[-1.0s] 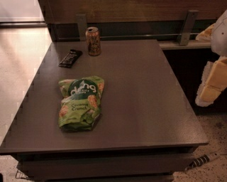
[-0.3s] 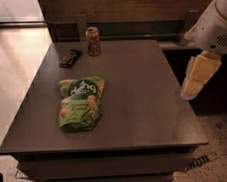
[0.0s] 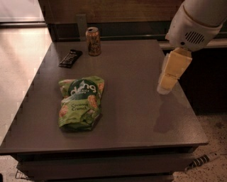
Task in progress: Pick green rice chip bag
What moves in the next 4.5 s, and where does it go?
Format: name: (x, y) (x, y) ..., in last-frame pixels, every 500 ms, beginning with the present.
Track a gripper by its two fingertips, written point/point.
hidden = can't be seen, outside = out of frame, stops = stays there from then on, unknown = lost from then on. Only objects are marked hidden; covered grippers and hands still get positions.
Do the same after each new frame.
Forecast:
green rice chip bag: (81, 103) (81, 103) (81, 103) (81, 103) (81, 103) (80, 103) (78, 104) (76, 103) (76, 102) (72, 92)
robot gripper with yellow fingers: (163, 92)/(167, 37) (133, 103)/(143, 50) (108, 125)/(121, 70) (92, 131)/(106, 76) (87, 130)/(102, 77) (81, 131)/(96, 82) (72, 130)/(87, 92) (67, 127)/(79, 100) (70, 120)/(76, 107) (68, 108)/(74, 96)

